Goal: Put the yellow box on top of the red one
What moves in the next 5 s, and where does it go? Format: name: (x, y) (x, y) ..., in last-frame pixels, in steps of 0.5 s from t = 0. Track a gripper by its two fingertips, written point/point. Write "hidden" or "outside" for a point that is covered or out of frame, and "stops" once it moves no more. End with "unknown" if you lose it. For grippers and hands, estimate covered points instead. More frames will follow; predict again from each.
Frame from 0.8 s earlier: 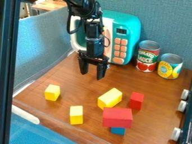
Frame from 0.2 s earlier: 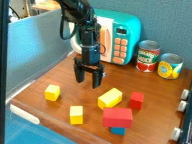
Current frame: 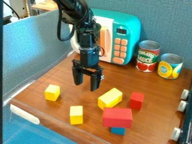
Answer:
yellow rectangular block: (110, 99) (110, 99) (110, 99) (107, 97) (108, 93) (113, 84) (122, 85) (129, 88) (131, 92) (134, 95) (136, 95)
black robot gripper: (78, 84)/(94, 90) (92, 86)/(108, 95) (101, 89)/(118, 100) (102, 92)/(115, 101) (105, 91)/(116, 98) (110, 82)/(122, 89) (120, 83)/(132, 91) (126, 87)/(138, 94) (128, 91)/(140, 98) (131, 93)/(143, 101) (129, 91)/(145, 99)

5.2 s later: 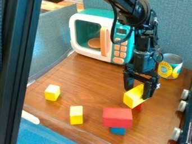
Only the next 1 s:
black robot gripper: (128, 90)/(146, 98) (114, 70)/(133, 76) (105, 69)/(124, 78)

